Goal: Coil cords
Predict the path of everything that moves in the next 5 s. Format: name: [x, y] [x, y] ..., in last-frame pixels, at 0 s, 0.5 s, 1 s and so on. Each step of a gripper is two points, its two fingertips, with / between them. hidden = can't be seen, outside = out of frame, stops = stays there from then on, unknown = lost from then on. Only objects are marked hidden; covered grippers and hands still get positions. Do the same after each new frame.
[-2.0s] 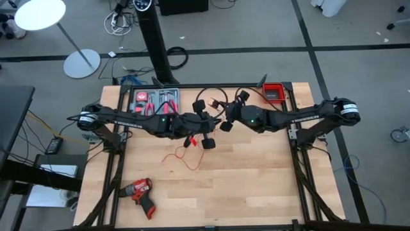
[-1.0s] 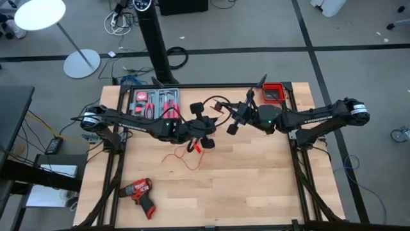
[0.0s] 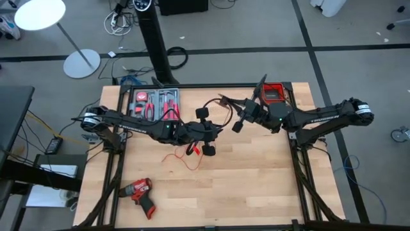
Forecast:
small wire spool: [224, 102] [225, 103] [225, 103] [225, 103] [225, 103] [224, 104] [223, 105] [227, 112] [229, 115] [225, 111] [219, 108]
robot's left gripper: [222, 125]/[223, 128] [223, 124]/[224, 127] [225, 124]/[226, 127] [225, 125]/[226, 127] [226, 120]/[226, 120] [223, 113]/[223, 113] [224, 113]/[224, 113] [216, 112]/[216, 112] [219, 115]/[219, 115] [222, 117]/[222, 117] [223, 114]/[223, 114]
robot's right gripper: [227, 100]/[227, 100] [229, 101]/[229, 101] [229, 100]/[229, 100] [229, 100]/[229, 100] [229, 100]/[229, 100] [228, 102]/[228, 102] [227, 102]/[227, 102] [231, 107]/[231, 107] [234, 113]/[234, 113] [229, 107]/[229, 107] [224, 105]/[224, 105]

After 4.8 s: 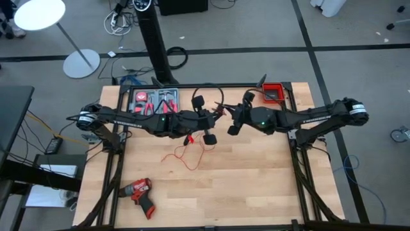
small wire spool: [220, 110] [218, 106] [222, 103] [227, 99] [228, 99] [228, 99] [229, 99] [229, 99] [229, 99] [229, 99] [230, 103]
thin red wire: [195, 147] [195, 146] [197, 145] [201, 144] [203, 144] [205, 144] [206, 144] [206, 144] [206, 144] [204, 143] [201, 141]
robot's left gripper: [223, 114]/[223, 114] [222, 114]/[223, 115] [220, 115]/[222, 121] [221, 119]/[223, 125] [226, 123]/[228, 129] [225, 127]/[227, 133] [227, 129]/[228, 135] [231, 127]/[232, 133] [234, 129]/[235, 135] [234, 130]/[234, 130] [228, 112]/[228, 112]
robot's right gripper: [225, 106]/[225, 106] [223, 103]/[223, 103] [226, 100]/[226, 100] [231, 97]/[231, 97] [232, 98]/[232, 98] [233, 97]/[233, 97] [234, 96]/[234, 96] [234, 96]/[234, 96] [233, 96]/[233, 96] [233, 96]/[233, 96] [232, 100]/[232, 100]

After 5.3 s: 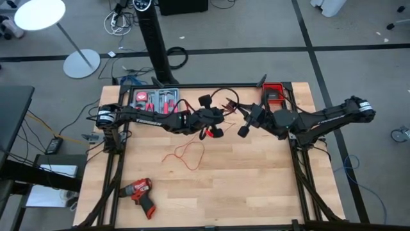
small wire spool: [231, 107] [234, 119] [240, 124] [243, 115] [241, 104] [230, 99] [225, 102] [231, 107] [233, 113] [233, 116] [235, 120]
robot's left gripper: [224, 110]/[224, 110] [217, 107]/[217, 107] [213, 105]/[213, 105] [219, 109]/[219, 109] [226, 117]/[226, 117] [229, 123]/[229, 123] [223, 120]/[223, 120] [216, 110]/[216, 110] [216, 104]/[217, 107] [215, 111]/[216, 116] [219, 120]/[220, 126]
robot's right gripper: [234, 104]/[234, 104] [239, 116]/[239, 116] [245, 121]/[245, 121] [251, 115]/[251, 115] [244, 104]/[244, 104] [233, 97]/[233, 97] [226, 103]/[226, 103] [236, 104]/[236, 104] [236, 112]/[236, 112] [236, 115]/[236, 115] [237, 120]/[237, 120]

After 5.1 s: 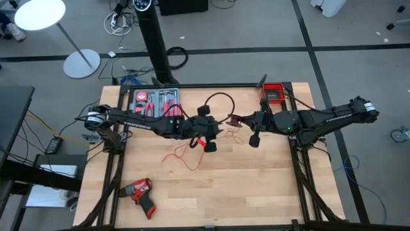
small wire spool: [235, 121] [233, 118] [230, 117] [227, 115] [225, 117] [227, 120] [229, 123] [228, 126] [224, 117] [220, 111] [217, 107]
robot's left gripper: [222, 124]/[223, 130] [229, 125]/[230, 130] [230, 124]/[232, 130] [230, 126]/[231, 131] [229, 127]/[229, 127] [220, 118]/[220, 118] [215, 119]/[215, 119] [216, 119]/[216, 119] [217, 119]/[217, 119] [218, 116]/[218, 116] [219, 112]/[219, 112]
robot's right gripper: [238, 119]/[238, 119] [235, 115]/[235, 115] [229, 113]/[229, 113] [227, 111]/[227, 111] [227, 111]/[227, 111] [231, 118]/[231, 118] [232, 120]/[232, 120] [233, 123]/[233, 123] [225, 116]/[225, 116] [224, 106]/[224, 106] [221, 107]/[221, 107]

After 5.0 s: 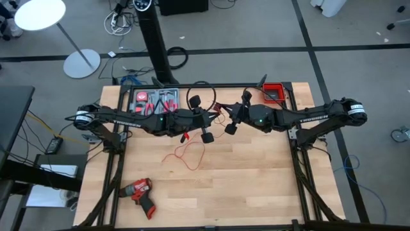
small wire spool: [217, 107] [216, 106] [216, 105] [216, 104] [217, 102] [224, 105] [235, 120] [243, 127] [247, 126] [248, 126] [241, 121]
robot's left gripper: [219, 112]/[219, 112] [219, 112]/[221, 117] [220, 117]/[222, 122] [220, 120]/[221, 122] [220, 123]/[220, 123] [214, 114]/[214, 114] [207, 105]/[207, 105] [202, 101]/[202, 101] [196, 103]/[196, 103] [192, 108]/[192, 108] [197, 103]/[197, 103]
robot's right gripper: [221, 107]/[221, 107] [220, 106]/[220, 106] [220, 104]/[220, 104] [220, 103]/[220, 103] [220, 101]/[220, 101] [228, 102]/[228, 102] [238, 120]/[238, 120] [248, 125]/[248, 125] [251, 125]/[251, 125] [254, 124]/[254, 124] [248, 123]/[248, 123]

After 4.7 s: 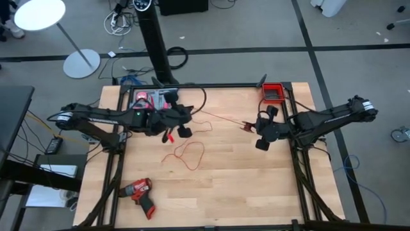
small wire spool: [247, 127] [237, 117] [231, 103] [225, 96] [219, 100] [220, 102] [224, 112] [229, 113] [229, 109] [226, 107] [223, 105]
robot's left gripper: [194, 106]/[194, 106] [198, 102]/[198, 102] [201, 110]/[201, 110] [208, 120]/[208, 120] [215, 120]/[215, 120] [214, 120]/[214, 120] [201, 108]/[201, 108] [205, 107]/[205, 107] [221, 113]/[221, 113] [230, 111]/[230, 111] [230, 117]/[230, 117]
robot's right gripper: [253, 126]/[253, 126] [241, 116]/[241, 116] [239, 101]/[239, 101] [232, 94]/[232, 94] [223, 99]/[223, 99] [222, 100]/[222, 100] [228, 110]/[228, 110] [234, 111]/[234, 111] [234, 105]/[234, 105] [229, 106]/[229, 106] [225, 101]/[225, 101]

